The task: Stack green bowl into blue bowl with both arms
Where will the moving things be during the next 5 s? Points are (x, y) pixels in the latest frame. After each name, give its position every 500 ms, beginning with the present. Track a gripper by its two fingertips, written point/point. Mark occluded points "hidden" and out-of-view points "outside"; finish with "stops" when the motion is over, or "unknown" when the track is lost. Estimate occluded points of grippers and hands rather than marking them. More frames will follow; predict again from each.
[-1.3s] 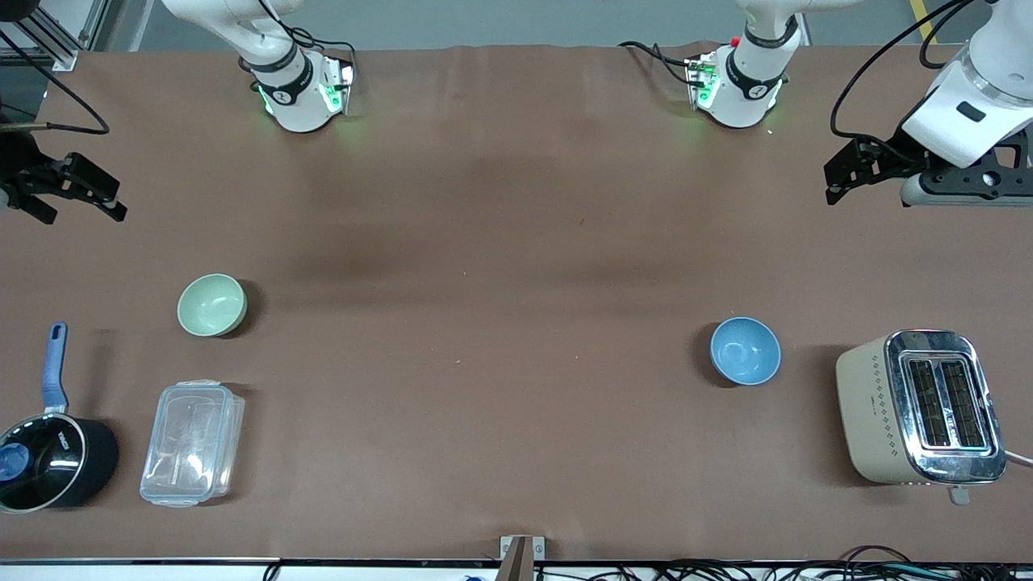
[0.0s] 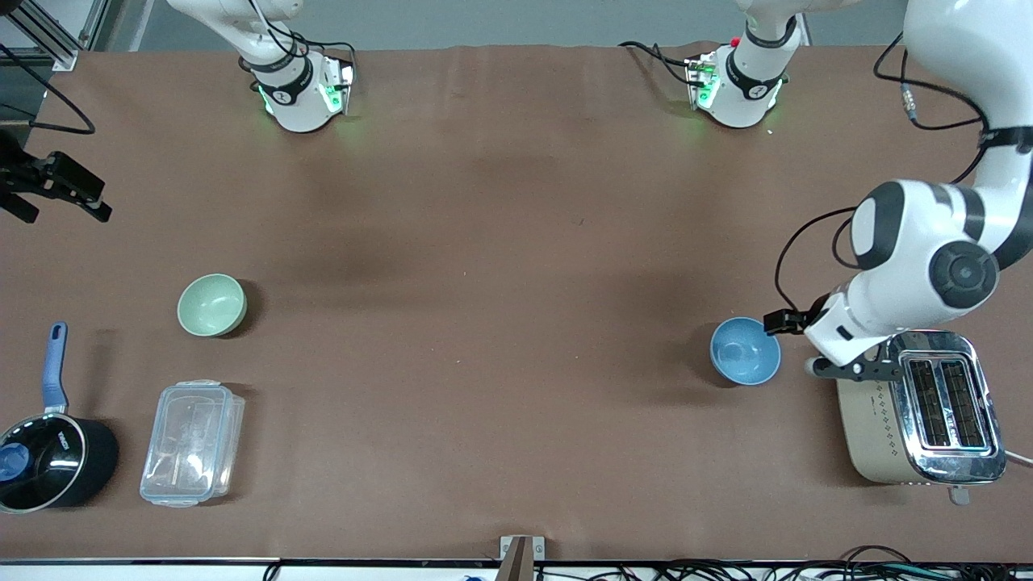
blue bowl: (746, 350) (744, 352) (742, 353) (719, 358) (652, 352) (567, 327) (507, 305) (491, 299) stops
robot's left gripper: (771, 332)/(821, 335) (756, 352)/(792, 353) (763, 356)/(779, 357) (764, 364)/(767, 364) (679, 352)/(681, 352) (590, 317)/(592, 317) (529, 297)/(531, 297) (511, 299)/(532, 295) (572, 341)/(618, 326) (723, 341)/(779, 333) (809, 310)/(872, 304)
robot's right gripper: (38, 217)/(106, 216) (40, 217)/(106, 217) (40, 218)/(107, 217) (41, 218)/(107, 217) (45, 224)/(110, 223) (46, 224)/(110, 224) (69, 248)/(128, 249) (124, 290)/(168, 294) (162, 306)/(193, 306) (169, 310)/(196, 307) (168, 316)/(194, 309)

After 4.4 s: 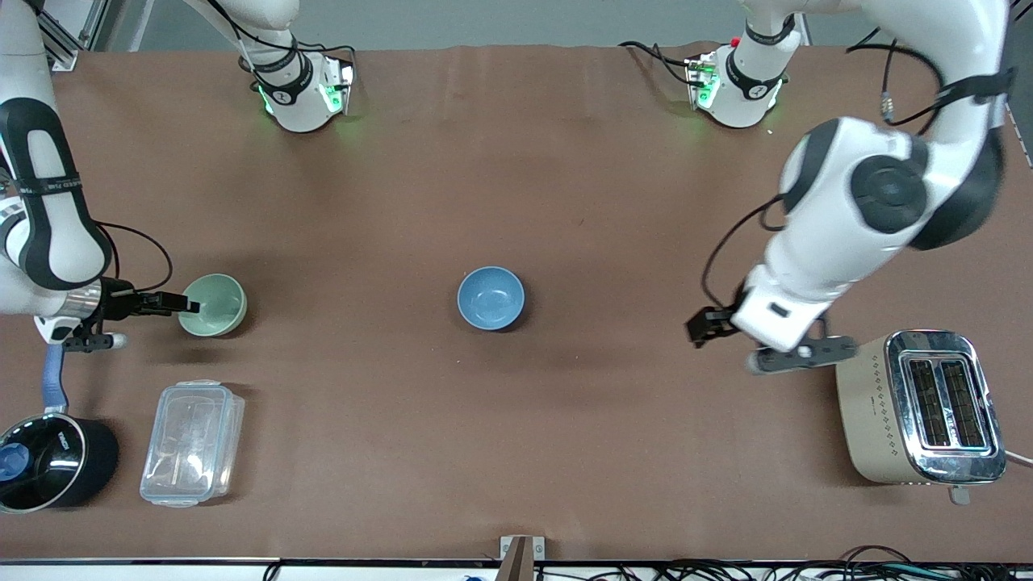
green bowl: (211, 305) (216, 304) (221, 304) (234, 295) (284, 280) (382, 269) (461, 272) (483, 288) (488, 294) stops
robot's left gripper: (697, 343)/(752, 334) (799, 318)/(861, 312) (850, 275)/(919, 272) (883, 224)/(956, 223) (876, 201)/(947, 201) (857, 200)/(927, 202) (857, 200)/(926, 203) (858, 201)/(928, 203) (860, 206)/(929, 208) (858, 217)/(927, 218) (863, 218)/(932, 219)
robot's right gripper: (170, 310)/(196, 307) (168, 314)/(193, 308) (184, 314)/(195, 311) (210, 300)/(211, 300) (248, 283)/(250, 283) (350, 265)/(352, 265) (436, 259)/(438, 260) (455, 280)/(457, 280) (457, 274)/(469, 279) (402, 268)/(440, 285) (267, 277)/(314, 290)

